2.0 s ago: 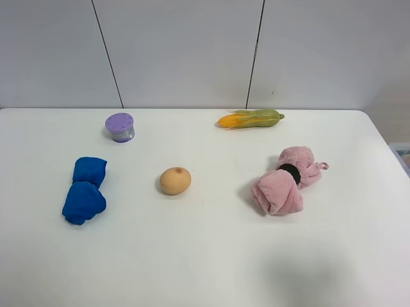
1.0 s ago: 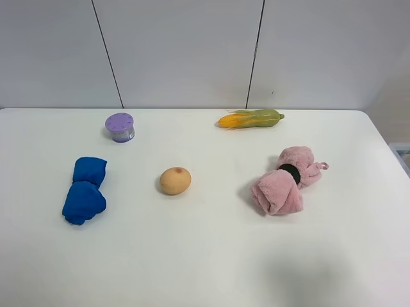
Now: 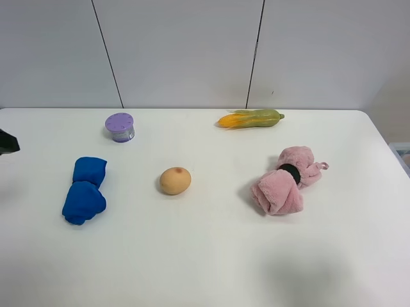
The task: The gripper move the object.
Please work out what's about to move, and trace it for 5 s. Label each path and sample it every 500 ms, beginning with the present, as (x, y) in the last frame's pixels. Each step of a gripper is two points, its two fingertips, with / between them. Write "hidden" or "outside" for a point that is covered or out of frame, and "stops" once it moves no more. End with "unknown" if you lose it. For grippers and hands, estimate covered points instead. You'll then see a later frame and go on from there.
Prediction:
rolled blue cloth: (85, 191) (85, 191) (85, 191) (85, 191) (85, 191) (70, 180) (102, 131) (173, 111) (216, 116) (232, 141) (239, 147)
black robot gripper: (19, 150)/(0, 152) (64, 163)/(14, 164) (104, 183)/(56, 184) (111, 193)/(65, 192) (104, 193)/(74, 191) (85, 183)/(57, 180) (112, 155)/(91, 139) (187, 124)/(166, 110) (229, 124)/(208, 114) (242, 148)/(225, 137) (249, 154)/(231, 143)

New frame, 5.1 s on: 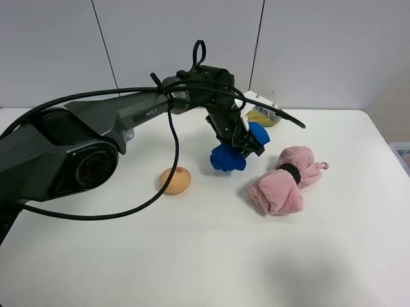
rolled blue cloth: (240, 148) (242, 149) (243, 155) stops
black robot gripper: (250, 155)/(232, 144) (252, 158)/(235, 145) (262, 155)/(227, 131) (266, 122)/(227, 97) (228, 54)/(185, 27) (126, 24)/(80, 0) outside outside outside outside outside

